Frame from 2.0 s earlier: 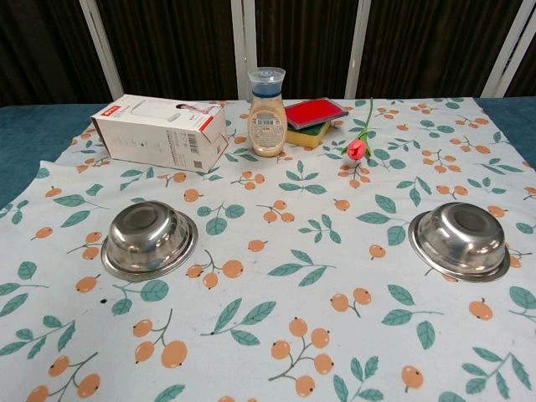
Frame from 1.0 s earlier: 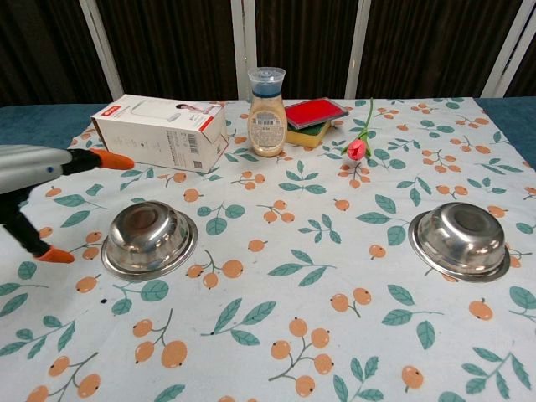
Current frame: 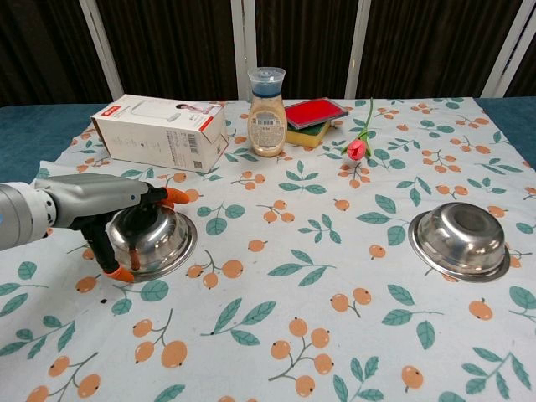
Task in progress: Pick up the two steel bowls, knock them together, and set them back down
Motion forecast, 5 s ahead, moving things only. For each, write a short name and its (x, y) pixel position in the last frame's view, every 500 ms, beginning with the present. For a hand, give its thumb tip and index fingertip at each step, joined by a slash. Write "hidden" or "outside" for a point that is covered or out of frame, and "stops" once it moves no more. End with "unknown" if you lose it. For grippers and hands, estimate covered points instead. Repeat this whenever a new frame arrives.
steel bowl: (149, 240) (148, 240) (137, 163) (85, 128) (80, 130) (83, 136) (83, 140) (86, 138) (92, 127) (114, 93) (162, 58)
steel bowl: (460, 241) (460, 241) (460, 241) (460, 241) (460, 242) (462, 252) (462, 253) (473, 244) (473, 193) (473, 112) (451, 67)
left robot hand: (134, 280)/(189, 200) (141, 275)/(184, 214) (127, 203)/(173, 127) (80, 168)/(124, 88) (75, 167)/(117, 92) (78, 173)/(119, 100) (79, 178)/(118, 107) (81, 174)/(121, 102) (89, 165)/(125, 87) (117, 134)/(141, 48) (172, 98)/(183, 14)
right robot hand: outside outside outside (498, 290)/(428, 191) (469, 280)/(403, 197) (466, 284)/(400, 204) (464, 283)/(412, 227) (473, 273)/(424, 224) (469, 215)/(429, 166) (466, 108)/(439, 71) (472, 31)/(437, 20)

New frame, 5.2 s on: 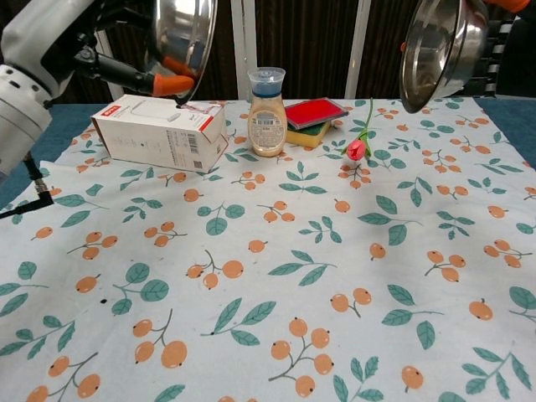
steel bowl: (181, 44) (239, 39) (284, 39) (301, 41) (310, 46) (298, 31) (305, 32) (318, 27) (305, 19) (247, 71) (196, 168)
steel bowl: (442, 49) (391, 46) (346, 43) (346, 41) (349, 46) (370, 43) (357, 39) (359, 33) (390, 43) (436, 112) (459, 193)
left robot hand: (194, 83)/(199, 0) (249, 75)/(258, 0) (292, 71)/(302, 0) (310, 73)/(320, 0) (318, 77)/(330, 0) (312, 58)/(320, 0) (317, 59)/(328, 0) (336, 48)/(337, 0) (326, 39)/(324, 0) (252, 101)/(275, 32) (185, 204)/(234, 124)
right robot hand: (474, 0)/(435, 0) (415, 0)/(384, 0) (362, 0)/(339, 0) (363, 0)/(340, 0) (368, 0)/(344, 0) (390, 0)/(365, 0) (379, 0)/(355, 0) (380, 0)/(354, 0) (416, 0)/(382, 0) (439, 89)/(412, 69) (446, 202)/(423, 160)

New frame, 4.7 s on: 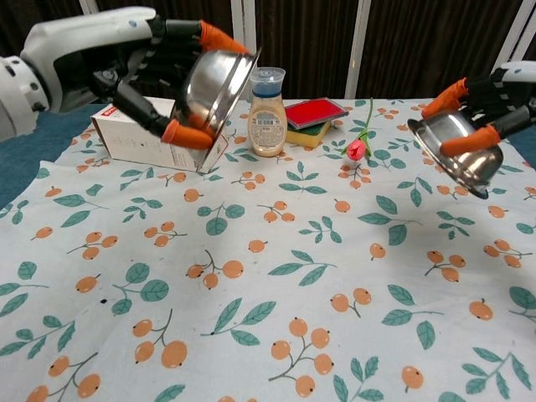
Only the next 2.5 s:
steel bowl: (216, 106) (183, 209) (166, 275) (161, 281) stops
steel bowl: (457, 152) (461, 219) (445, 261) (420, 253) (410, 262) (410, 262)
left robot hand: (212, 142)/(250, 54) (167, 245)/(224, 171) (134, 294)/(205, 210) (126, 286)/(195, 197) (92, 261)/(154, 163) (0, 251)/(33, 148)
right robot hand: (441, 149)/(422, 115) (449, 238)/(423, 190) (436, 285)/(389, 188) (408, 255)/(377, 172) (416, 239)/(390, 146) (503, 221)/(478, 107)

